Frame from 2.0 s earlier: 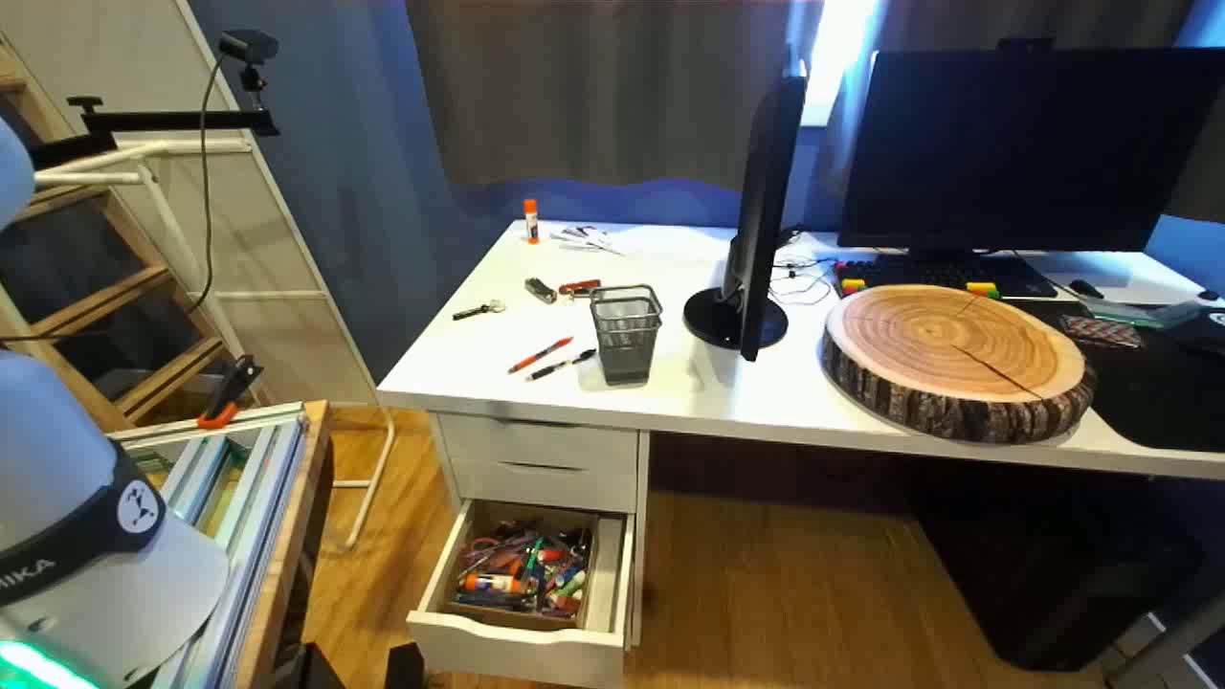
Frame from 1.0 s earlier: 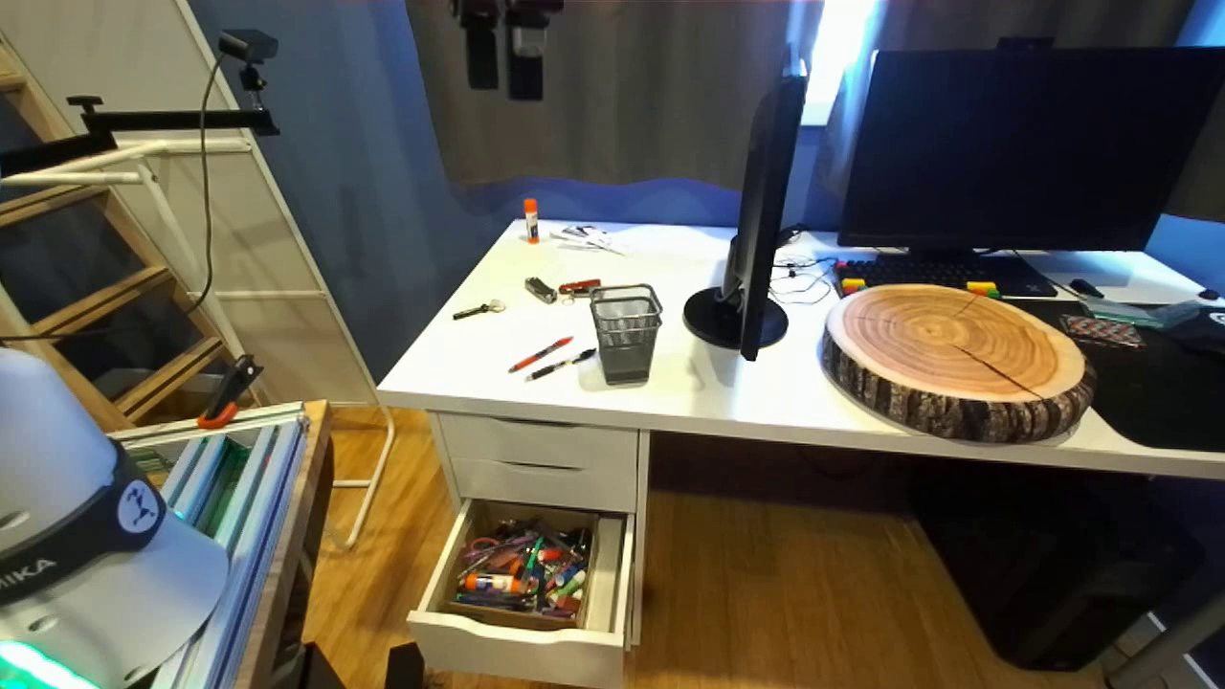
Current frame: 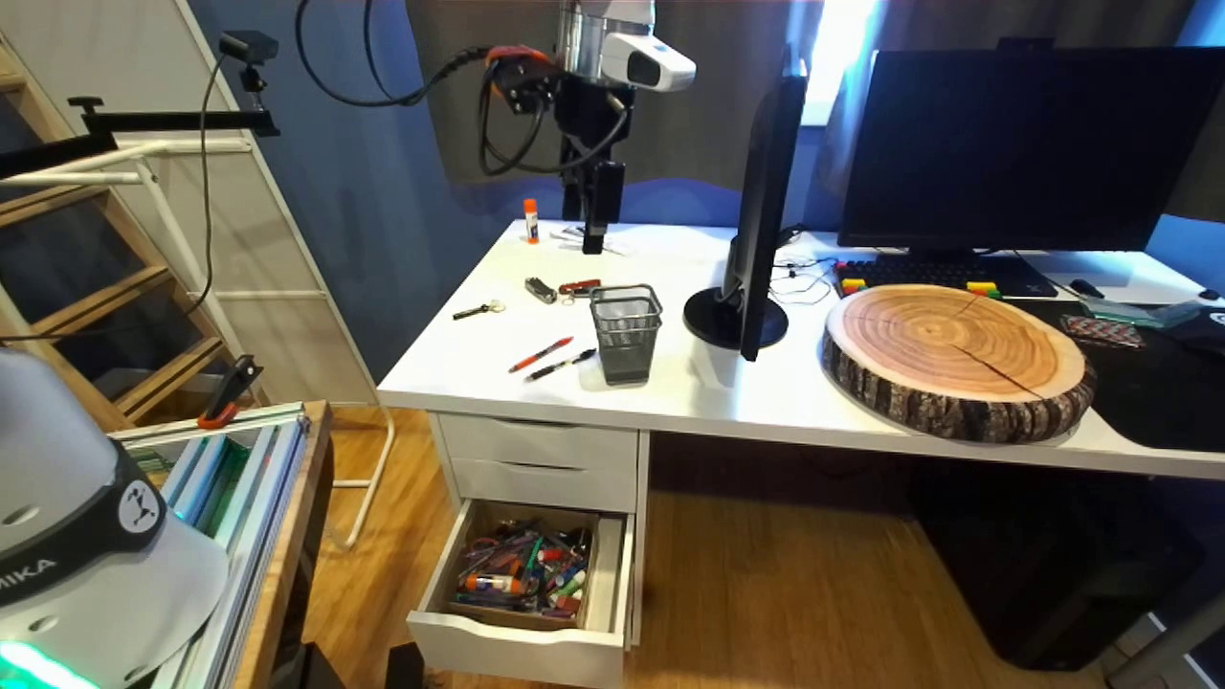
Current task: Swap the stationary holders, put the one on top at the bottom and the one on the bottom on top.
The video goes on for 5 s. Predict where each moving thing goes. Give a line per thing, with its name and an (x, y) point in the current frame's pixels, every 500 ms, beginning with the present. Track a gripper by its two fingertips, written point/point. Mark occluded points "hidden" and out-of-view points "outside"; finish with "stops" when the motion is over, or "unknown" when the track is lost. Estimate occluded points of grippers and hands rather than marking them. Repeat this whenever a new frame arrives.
gripper: (592, 248)/(573, 218) (596, 249)/(577, 218) (596, 255)/(577, 225) (619, 282)/(596, 251) (635, 316)/(612, 282) (643, 328)/(626, 301) (642, 321)/(637, 312) (639, 311)/(637, 309) stops

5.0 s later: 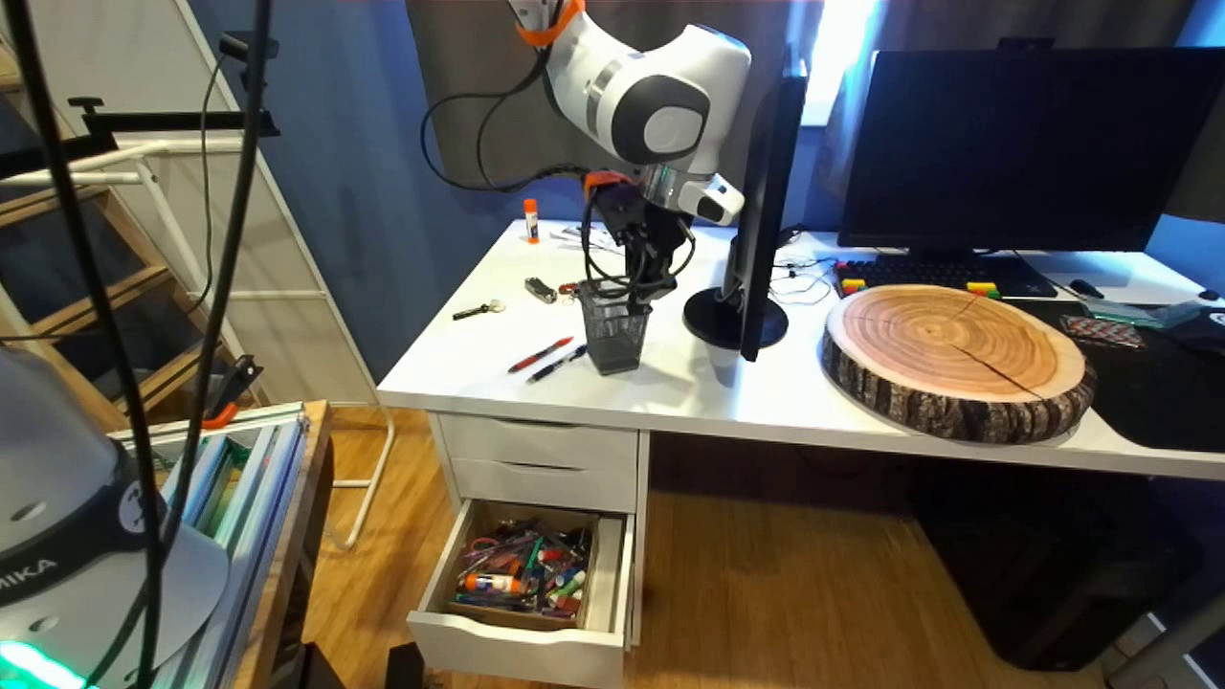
black mesh pen holder: (614, 318) (618, 305) (621, 292) (623, 277) (613, 238) (603, 203) (600, 231) (597, 258) (611, 274) (617, 284) (620, 287)
gripper: (635, 311)/(634, 309) (636, 307)/(635, 304) (638, 295)/(636, 293) (644, 269)/(642, 266) (639, 227)/(638, 225) (618, 187)/(617, 184) (610, 218)/(610, 215) (614, 250)/(613, 247) (628, 263)/(627, 261) (635, 271)/(634, 269) (643, 271)/(636, 255)

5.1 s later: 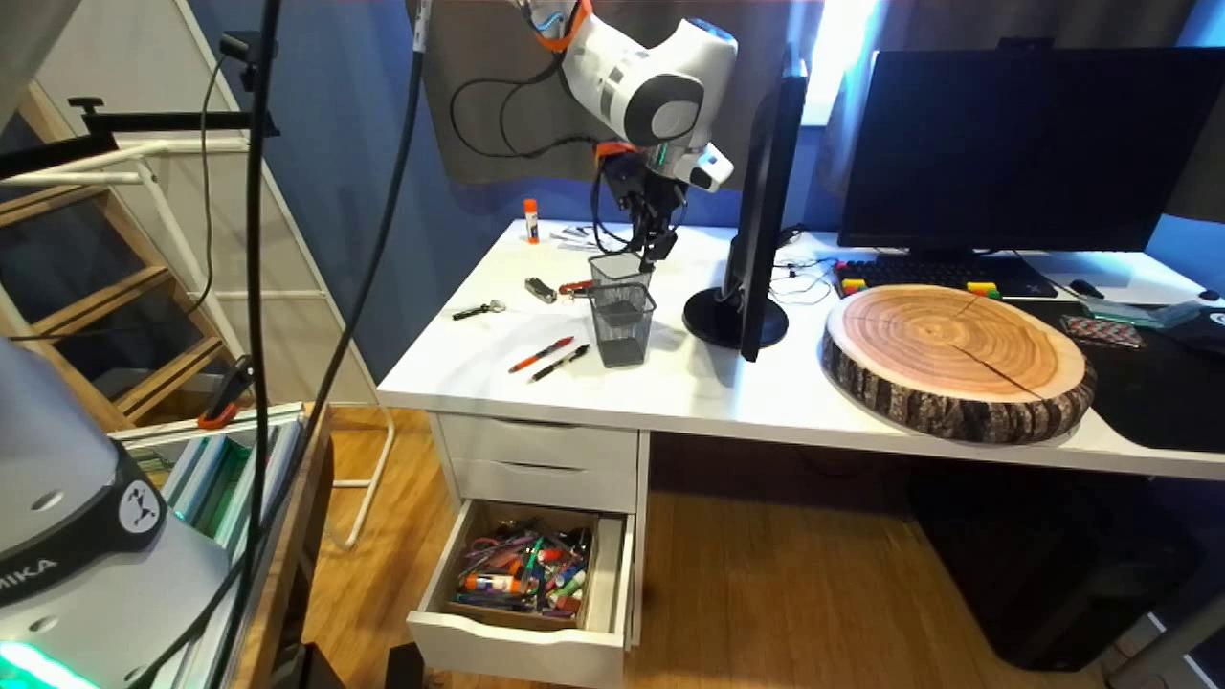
black mesh pen holder: (622, 323) (622, 323) (622, 323) (622, 323) (622, 323) (626, 328) (626, 305) (620, 257) (615, 223) stops
gripper: (645, 269)/(637, 251) (658, 262)/(643, 233) (639, 302)/(624, 273) (634, 335)/(618, 305) (635, 340)/(623, 317) (631, 336)/(629, 330) (640, 320)/(639, 318) (633, 255)/(632, 253) (629, 200)/(627, 198) (633, 216)/(631, 214) (634, 222)/(631, 220)

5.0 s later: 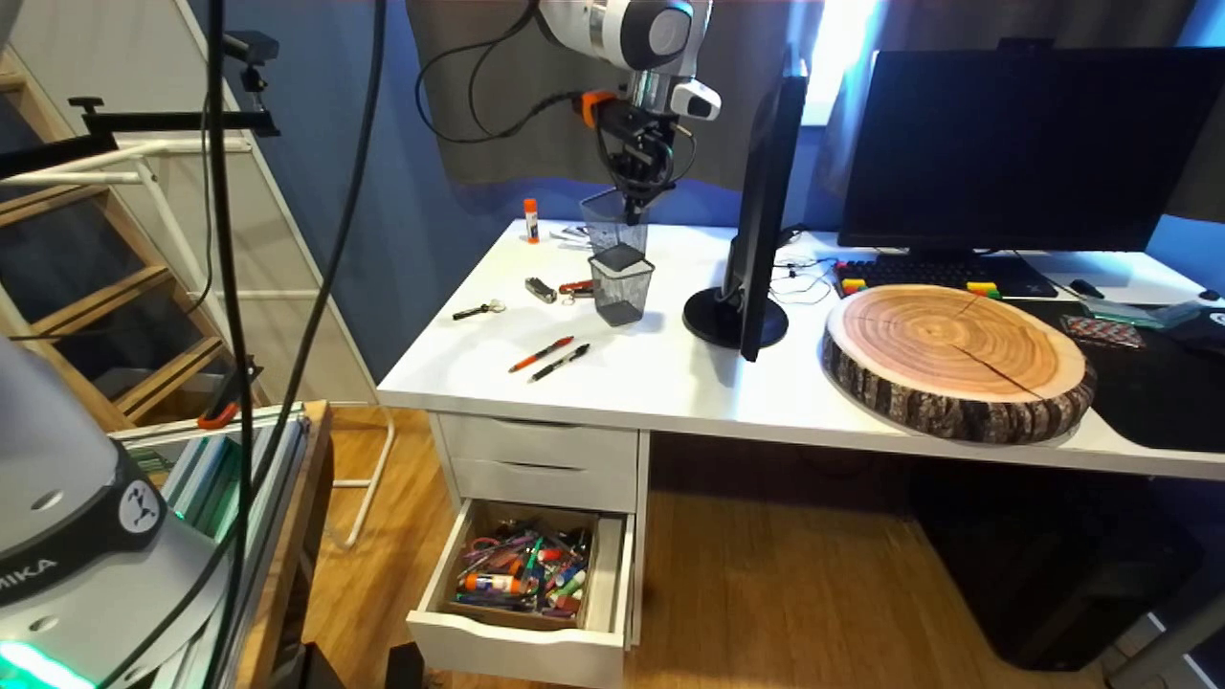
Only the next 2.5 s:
black mesh pen holder: (616, 230) (618, 233) (620, 272) stops
gripper: (634, 222)/(631, 220) (635, 227)/(633, 226) (639, 234)/(628, 226) (655, 222)/(627, 201) (657, 186)/(626, 162) unknown

